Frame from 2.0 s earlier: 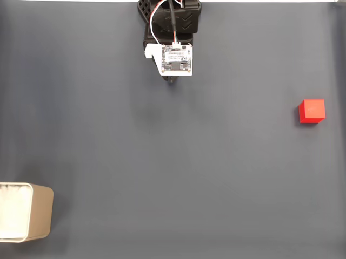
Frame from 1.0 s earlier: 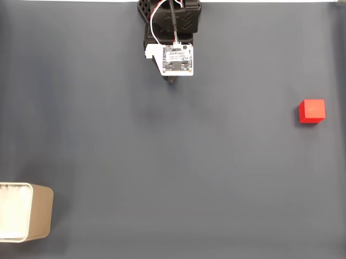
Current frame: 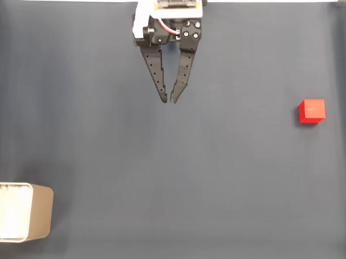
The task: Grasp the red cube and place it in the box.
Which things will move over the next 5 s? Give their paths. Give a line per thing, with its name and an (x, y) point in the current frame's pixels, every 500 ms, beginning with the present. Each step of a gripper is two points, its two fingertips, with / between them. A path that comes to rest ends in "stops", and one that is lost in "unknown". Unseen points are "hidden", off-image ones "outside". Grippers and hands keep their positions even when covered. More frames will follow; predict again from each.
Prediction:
black robot gripper: (165, 102)/(173, 103) (165, 108)/(174, 109) (195, 110)/(203, 109) (224, 101)/(231, 99) (253, 92)/(259, 88) (277, 85)/(284, 80) (285, 88)/(299, 71) (286, 93)/(305, 66) (288, 98)/(309, 69) (290, 104)/(314, 72) (292, 109)/(316, 77)

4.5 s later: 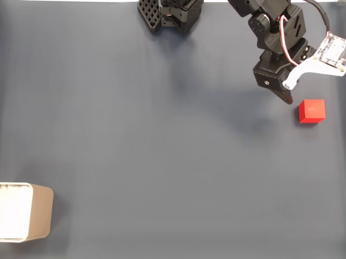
red cube: (312, 111) (312, 111) (312, 111) (312, 111) (313, 112) (320, 110) (324, 109) (327, 107) (328, 106) stops
black robot gripper: (290, 104)/(314, 72) (292, 109)/(316, 77) (294, 114)/(319, 82) (297, 118)/(321, 87) (301, 119)/(325, 88) (309, 117)/(332, 87) (314, 116)/(333, 90) (317, 116)/(333, 95) (318, 114)/(331, 98) stops

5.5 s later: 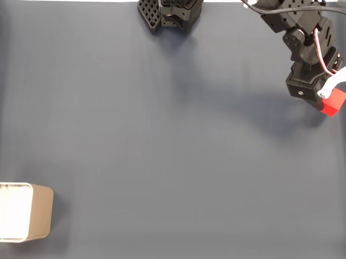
red cube: (332, 102) (302, 126) (264, 150) (227, 174) (189, 198) (127, 206) (77, 212) (45, 213) (20, 210) (5, 208) (1, 208)
black robot gripper: (321, 110)/(335, 92) (288, 133)/(308, 112) (249, 154)/(274, 140) (210, 174)/(241, 168) (171, 195)/(207, 195) (112, 200)/(146, 208) (66, 204)/(97, 216) (36, 204)/(64, 218) (13, 202)/(39, 219) (1, 200)/(22, 218) (0, 200)/(14, 218)

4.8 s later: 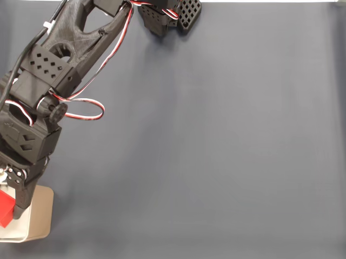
red cube: (1, 208) (0, 208) (0, 208) (9, 209) (16, 210) stops
black robot gripper: (0, 200)/(16, 218) (0, 200)/(12, 218) (0, 200)/(10, 219) (0, 199)/(41, 224) (0, 199)/(59, 227) (0, 198)/(55, 226) (7, 203)/(38, 220) (71, 194)/(79, 197) (153, 143)/(161, 144) (162, 87)/(168, 90) (164, 80)/(170, 83)

